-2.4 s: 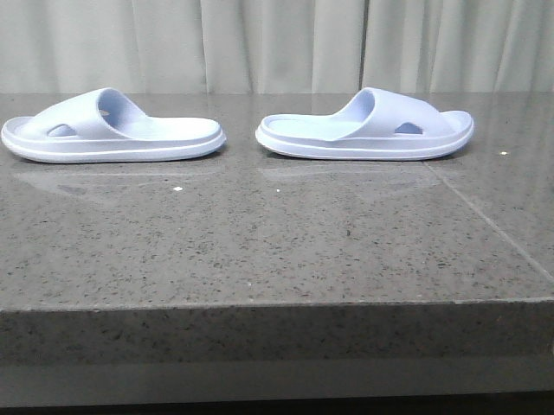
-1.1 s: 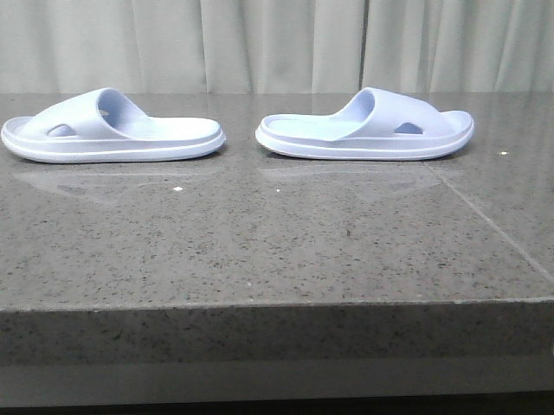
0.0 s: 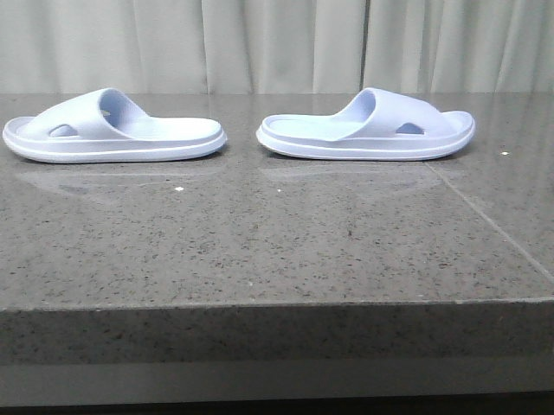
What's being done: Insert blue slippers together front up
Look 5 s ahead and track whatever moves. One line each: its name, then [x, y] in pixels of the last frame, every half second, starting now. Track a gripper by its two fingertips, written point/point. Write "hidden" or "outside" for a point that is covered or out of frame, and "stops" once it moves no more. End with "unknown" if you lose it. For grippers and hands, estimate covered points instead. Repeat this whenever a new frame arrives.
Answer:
pale blue slipper: [113, 132] [113, 132] [113, 132] [113, 132] [113, 132] [113, 132] [113, 132] [113, 132] [113, 132] [124, 130] [128, 128]
left gripper: outside outside outside outside outside outside [4, 93]/[0, 134] [22, 103]/[0, 142] [33, 112]/[7, 146] [46, 111]/[27, 143] [49, 110]/[36, 134]

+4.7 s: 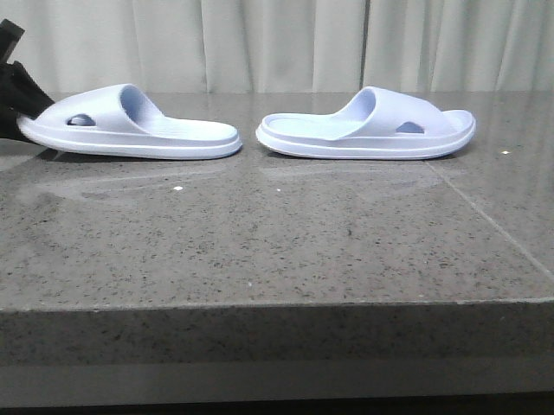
pale blue slipper: [129, 129] [128, 128] [129, 118] [127, 112] stops
pale blue slipper: [367, 130] [367, 130] [367, 130] [367, 130] [367, 130] [367, 130] [367, 130] [367, 130] [367, 130] [362, 129] [350, 123]
left gripper: [52, 110]/[37, 141] [48, 110]/[36, 130] [51, 91]/[40, 111] [51, 80]/[39, 99] stops
right gripper: outside outside outside outside outside [487, 112]/[549, 124] [463, 104]/[525, 126] [445, 112]/[492, 140] [447, 117]/[474, 138] [436, 112]/[459, 135] [431, 113]/[445, 126]

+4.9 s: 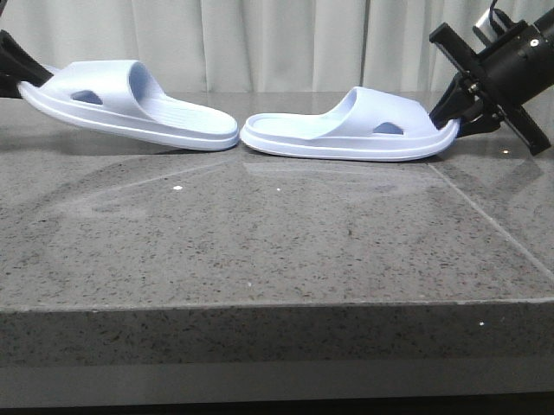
pale blue slipper: [127, 112] [142, 107] [156, 102] [173, 104] [193, 105] [211, 110] [214, 117] [217, 124] [217, 130] stops
pale blue slipper: [351, 131] [345, 94] [339, 57] [294, 85] [265, 89] [266, 95] [272, 98] [278, 101] stops
left gripper: [51, 80]/[39, 99] [66, 75]/[54, 92] [81, 70]/[69, 86] [103, 65]/[90, 82] [127, 64]/[114, 80] [144, 68]/[129, 87] [140, 73]/[120, 101] [136, 78]/[112, 116] [87, 56]/[70, 79] [48, 38]/[36, 48] outside
right gripper: [432, 122]/[446, 134] [428, 80]/[441, 95] [425, 38]/[437, 56] [371, 75]/[384, 91] [341, 88]/[354, 105] [342, 95]/[353, 113] [347, 95]/[356, 118] [353, 96]/[359, 124] [407, 61]/[413, 79] [451, 32]/[458, 41] outside

